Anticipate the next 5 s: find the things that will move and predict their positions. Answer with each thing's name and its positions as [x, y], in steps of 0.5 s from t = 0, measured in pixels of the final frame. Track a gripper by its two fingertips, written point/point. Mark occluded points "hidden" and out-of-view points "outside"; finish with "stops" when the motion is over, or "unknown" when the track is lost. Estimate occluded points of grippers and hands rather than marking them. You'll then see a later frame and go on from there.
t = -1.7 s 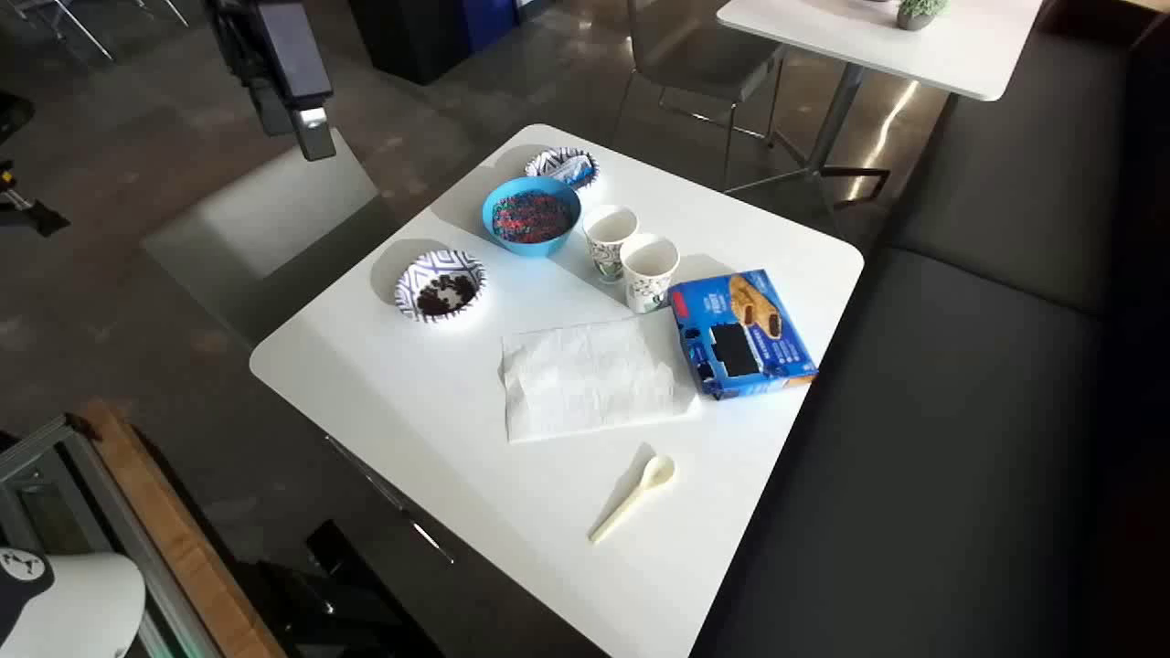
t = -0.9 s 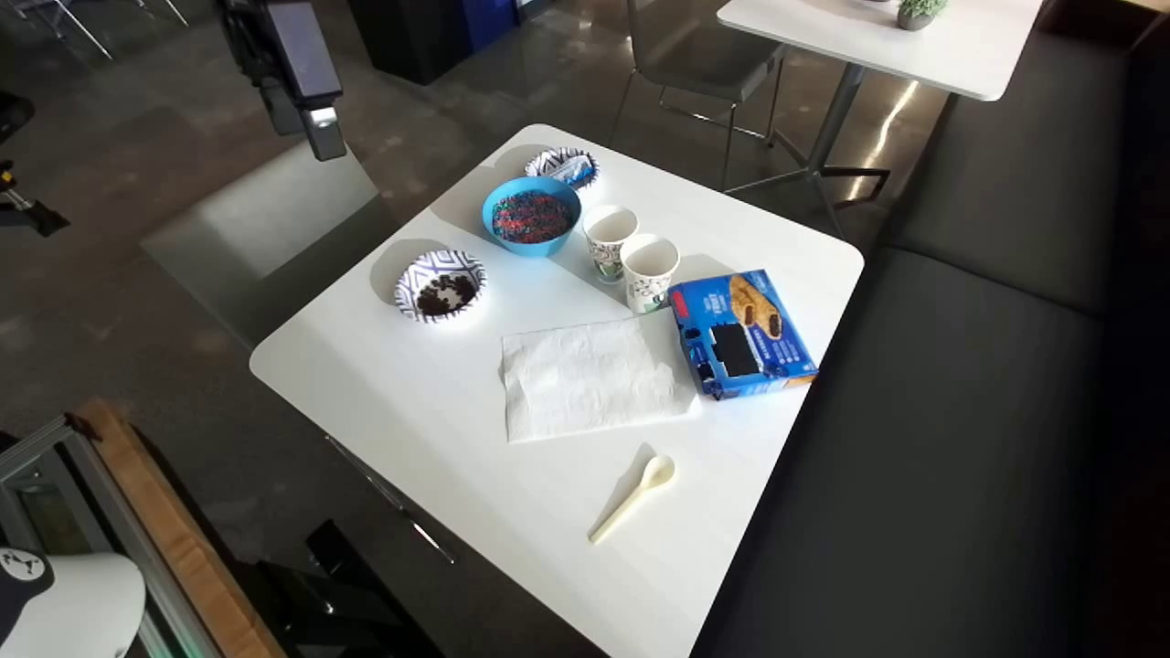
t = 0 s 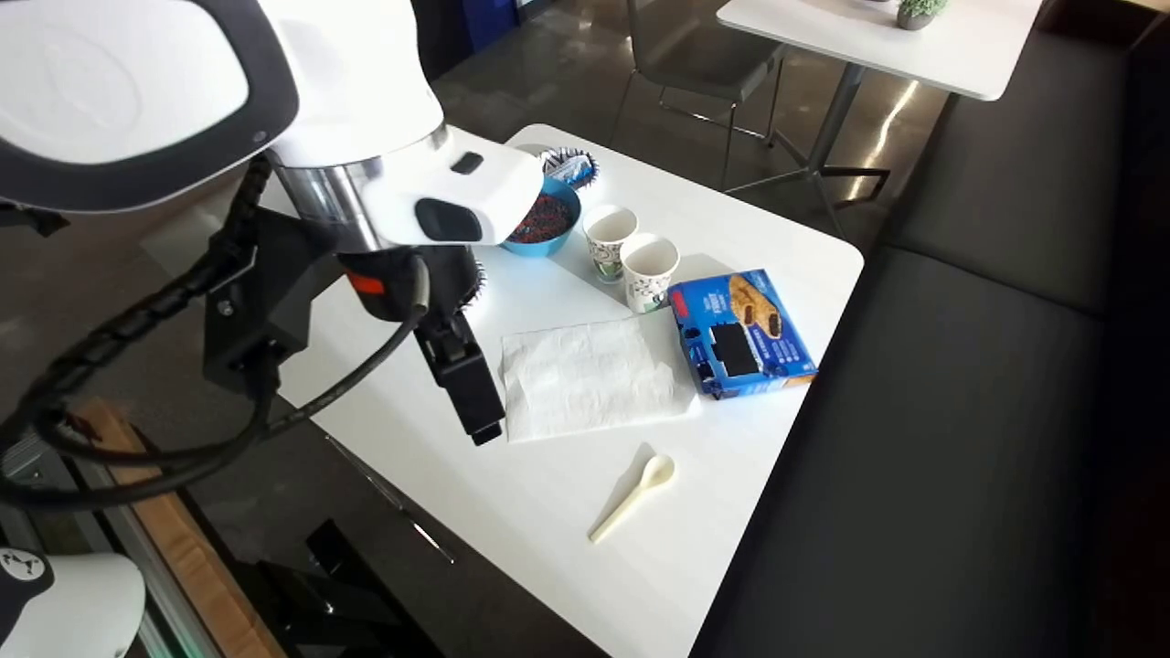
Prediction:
gripper: [492, 434]/[455, 368] [497, 424]/[455, 360] [567, 481]/[508, 420] [632, 525]/[575, 466] [673, 526]/[619, 471] [672, 488]/[619, 440] [656, 513]/[607, 462] [655, 526]/[611, 483] [646, 506]/[630, 492] [639, 505]/[639, 504] [649, 437]/[648, 436]

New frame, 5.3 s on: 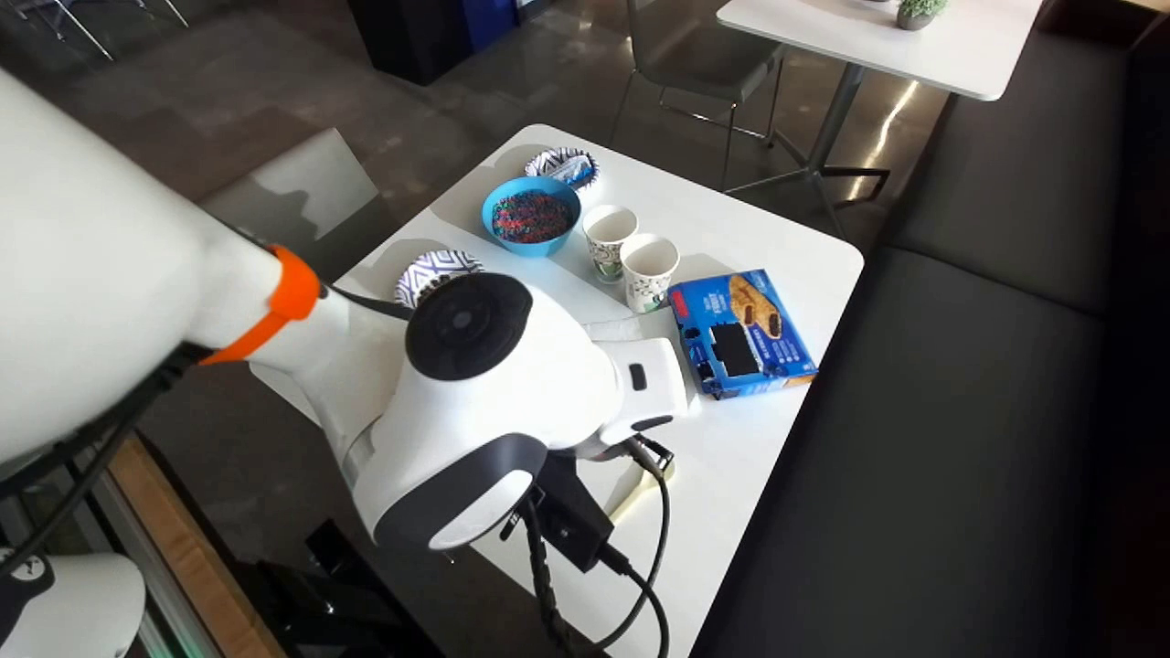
cream plastic spoon: [636, 495] [636, 495] [636, 495] [636, 495] [637, 494] [637, 486] [625, 457] hidden hidden hidden hidden
gripper: [637, 447]/[637, 447] [640, 485]/[620, 469] [636, 516]/[589, 477] [640, 528]/[593, 493] [642, 496]/[626, 485] [646, 485]/[638, 480] [628, 431]/[619, 428] [552, 355]/[544, 355] [557, 347]/[549, 347] [543, 260]/[535, 262] [552, 215]/[546, 218]

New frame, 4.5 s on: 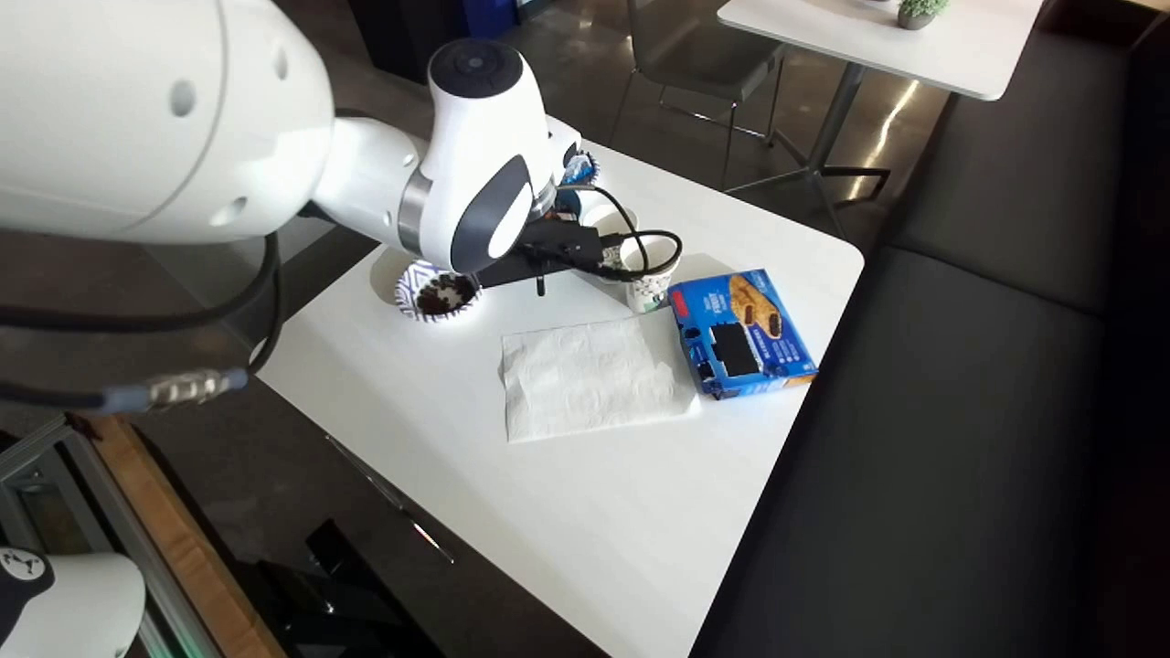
gripper: [542, 258]/[535, 260] [552, 213]/[545, 216] [553, 211]/[547, 214] [542, 213]/[536, 216] [536, 218]/[531, 221] [549, 224]/[544, 227] [549, 227]/[544, 230] [546, 222]/[541, 225] [548, 219]/[539, 225] [551, 204]/[522, 225] [552, 217]/[535, 235]

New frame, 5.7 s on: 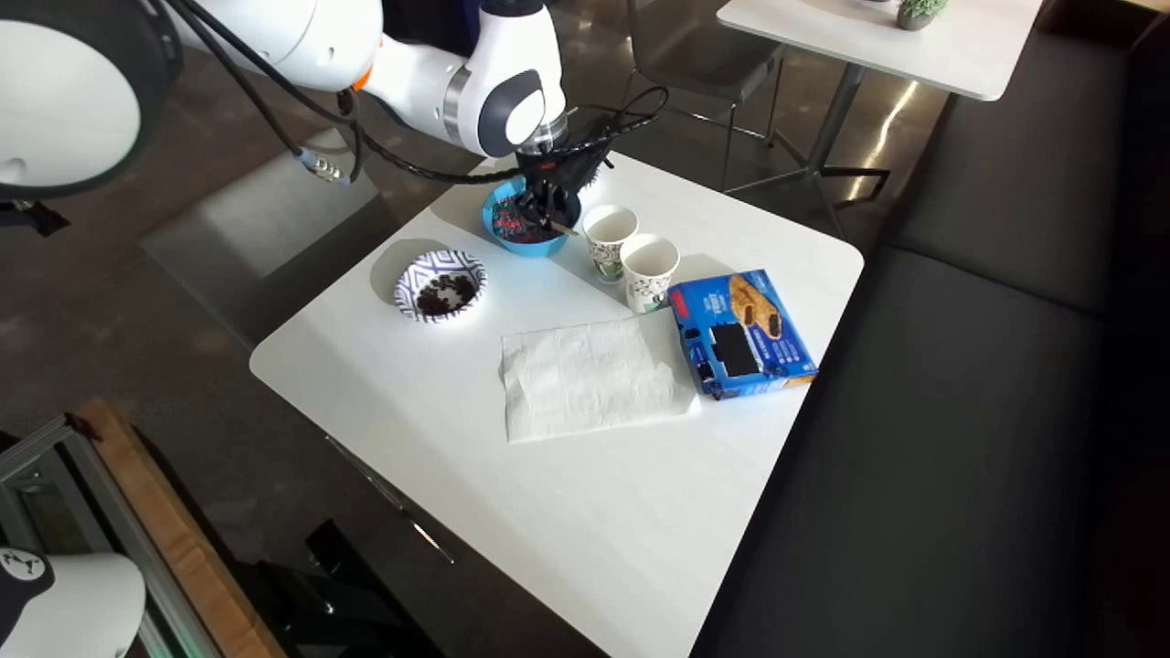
cream plastic spoon: [545, 218] [543, 216] [541, 214] [536, 217] [532, 220] [530, 226] [533, 220] [535, 214] [536, 209] [524, 211] [522, 200]
gripper: [562, 210]/[548, 229] [558, 215]/[546, 230] [551, 218]/[546, 223] [539, 212]/[534, 217] [545, 223]/[539, 227] [546, 235]/[540, 239] [542, 231]/[536, 235] [549, 229]/[542, 233] [543, 215]/[537, 218] [525, 212]/[518, 215] [523, 201]/[516, 205]

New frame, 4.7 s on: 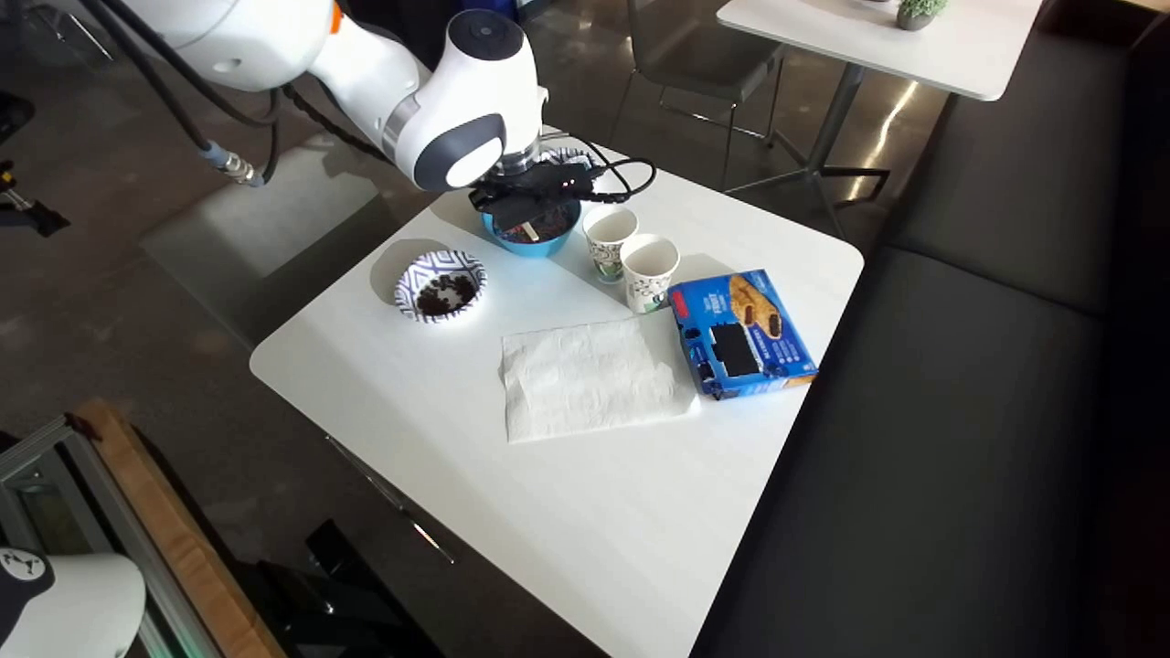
cream plastic spoon: [519, 212] [535, 184] [567, 162] [587, 164] [587, 164] [588, 164] [600, 175] [615, 182] [623, 186] [624, 191] [622, 198]
gripper: [522, 213]/[515, 217] [534, 180]/[526, 184] [576, 155]/[567, 159] [586, 159]/[577, 163] [586, 159]/[577, 163] [586, 159]/[577, 163] [600, 169]/[590, 173] [616, 168]/[606, 172] [626, 168]/[616, 171] [637, 159]/[627, 162] [638, 151]/[629, 154]

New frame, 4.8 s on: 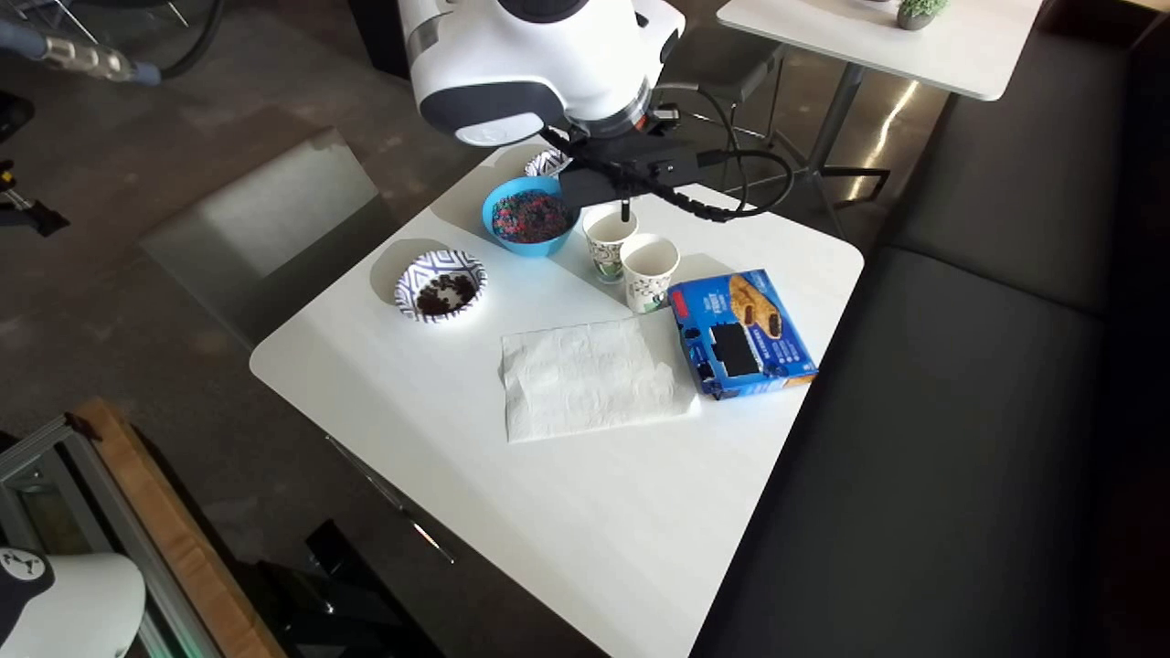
cream plastic spoon: [623, 196] [621, 201] [618, 206] [617, 209] [616, 210] [614, 203] [612, 189] [616, 179] [620, 168] [626, 192] [628, 217]
gripper: [641, 154]/[630, 157] [633, 150]/[623, 151] [635, 161]/[626, 162] [636, 172]/[627, 172] [639, 180]/[630, 179] [628, 185]/[619, 184] [622, 184]/[613, 183] [624, 176]/[614, 176] [627, 171]/[617, 170] [635, 189]/[625, 188] [634, 224]/[624, 222]

